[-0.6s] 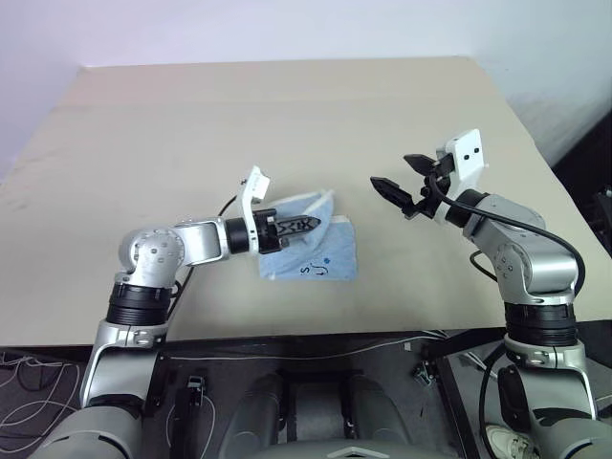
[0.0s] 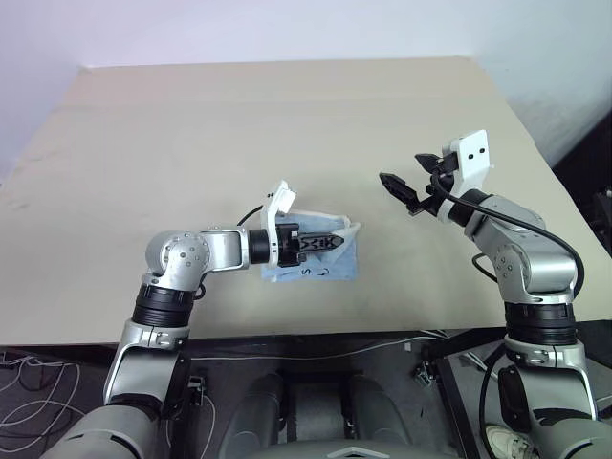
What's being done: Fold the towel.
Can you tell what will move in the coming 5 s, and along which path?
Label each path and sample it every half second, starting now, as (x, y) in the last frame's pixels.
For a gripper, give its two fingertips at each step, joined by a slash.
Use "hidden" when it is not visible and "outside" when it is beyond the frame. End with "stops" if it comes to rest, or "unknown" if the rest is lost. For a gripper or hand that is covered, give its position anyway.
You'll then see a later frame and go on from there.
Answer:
light blue towel: (309, 246) (308, 245) (308, 245) (307, 249) (311, 245) (310, 245) (305, 246) (299, 247) (310, 232) (382, 165) (485, 142)
left gripper: (344, 240)/(341, 243) (323, 236)/(321, 239) (302, 233)/(302, 236) (299, 273)/(299, 274) (285, 261)/(287, 267) (262, 245)/(269, 258) (252, 244)/(260, 257) (241, 243)/(250, 255) (242, 241)/(251, 252) (247, 228)/(257, 238) (251, 226)/(262, 235)
right gripper: (380, 173)/(414, 155) (351, 191)/(372, 179) (322, 209)/(330, 204) (316, 247)/(318, 244) (332, 235)/(341, 226) (339, 237)/(355, 223) (332, 242)/(343, 235) (326, 248)/(331, 247) (333, 235)/(336, 236) (393, 160)/(396, 163) (495, 135)/(499, 138)

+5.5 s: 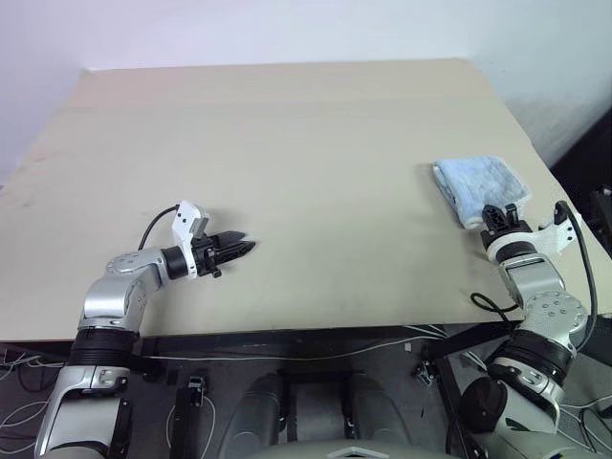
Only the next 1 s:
left gripper: (246, 234)/(255, 243) (258, 224)/(266, 235) (274, 214)/(280, 228)
right gripper: (486, 205)/(490, 208) (479, 214)/(490, 218) (453, 228)/(482, 220)

